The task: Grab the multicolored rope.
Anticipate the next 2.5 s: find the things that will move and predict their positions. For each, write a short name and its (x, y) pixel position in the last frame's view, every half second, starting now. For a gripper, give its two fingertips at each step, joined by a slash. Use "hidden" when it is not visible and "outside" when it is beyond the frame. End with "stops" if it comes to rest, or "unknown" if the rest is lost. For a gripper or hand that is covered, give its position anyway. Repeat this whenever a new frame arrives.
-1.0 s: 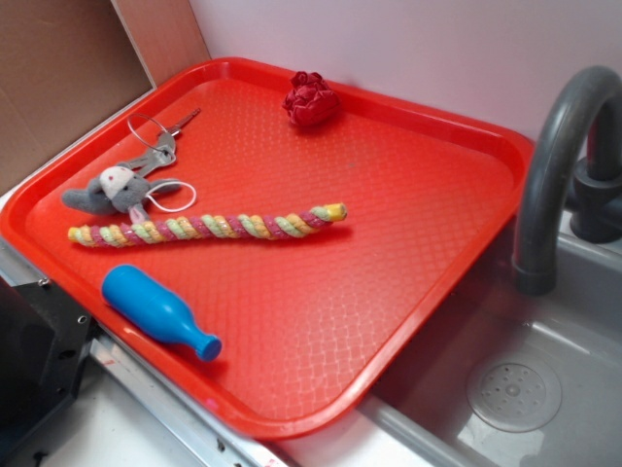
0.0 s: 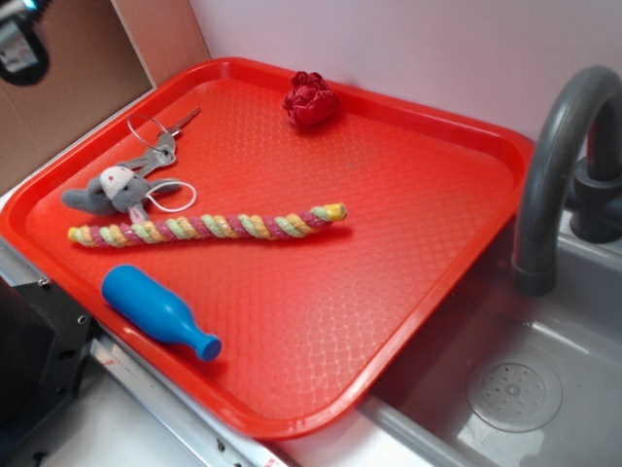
robot's right gripper: (49, 18)/(57, 53) (161, 61)/(159, 107) (226, 142)/(227, 193) (236, 194)/(236, 246) (238, 207)/(241, 250) (244, 219)/(246, 242)

